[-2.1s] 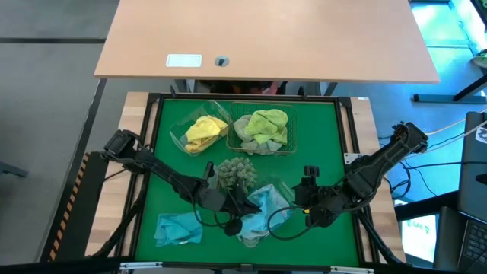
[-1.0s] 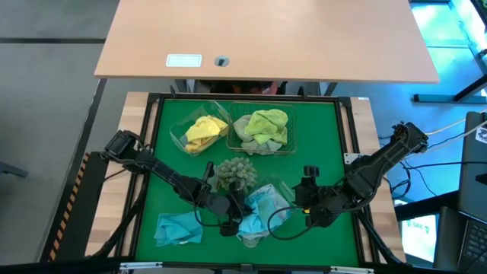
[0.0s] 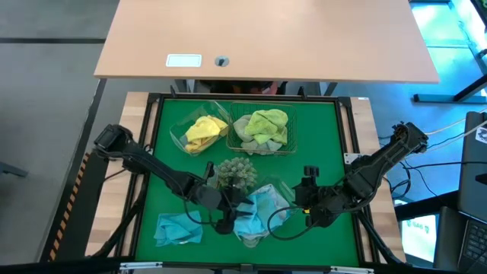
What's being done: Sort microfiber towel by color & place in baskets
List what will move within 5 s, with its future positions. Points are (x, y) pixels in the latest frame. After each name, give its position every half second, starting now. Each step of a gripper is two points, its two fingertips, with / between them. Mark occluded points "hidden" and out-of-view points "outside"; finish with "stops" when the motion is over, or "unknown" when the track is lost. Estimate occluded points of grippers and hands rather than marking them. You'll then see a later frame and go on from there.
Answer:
blue microfiber towel with tag: (178, 228) (178, 228) (178, 228) (178, 228) (179, 228) (183, 227) (191, 229) (207, 229) (234, 226) (256, 220) (259, 216)
robot's left gripper: (254, 206)/(253, 215) (238, 215)/(235, 224) (197, 226)/(195, 235) (176, 223)/(176, 232) (179, 221)/(179, 229) (179, 222)/(180, 228) (188, 225)/(188, 225) (201, 237)/(201, 237) (229, 234)/(229, 234) (253, 217)/(253, 218) (259, 211)/(259, 212)

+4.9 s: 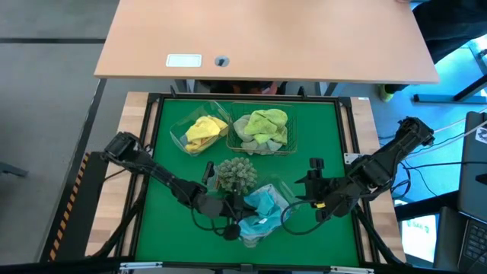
robot's left gripper: (259, 213)/(259, 214) (255, 208)/(255, 208) (255, 210)/(255, 212) (257, 206)/(256, 213) (254, 199)/(253, 207) (224, 163)/(223, 172) (185, 111)/(186, 116) (177, 117)/(177, 117) (172, 127)/(172, 127) (172, 130)/(172, 130) (186, 140)/(186, 140)
robot's right gripper: (296, 196)/(295, 184) (296, 197)/(295, 184) (296, 197)/(295, 184) (296, 197)/(295, 184) (297, 197)/(295, 184) (308, 187)/(306, 174) (333, 152)/(333, 143) (347, 126)/(347, 126) (335, 138)/(335, 138) (329, 143)/(329, 143) (322, 150)/(322, 150)

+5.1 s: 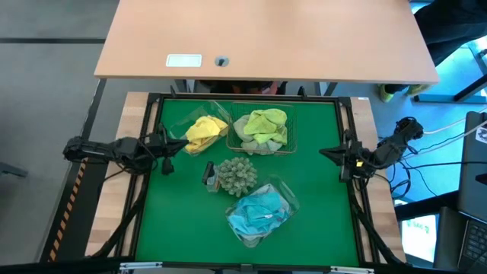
robot's right gripper: (320, 152)/(320, 152) (315, 155)/(315, 155) (310, 151)/(310, 151) (307, 148)/(307, 147) stops

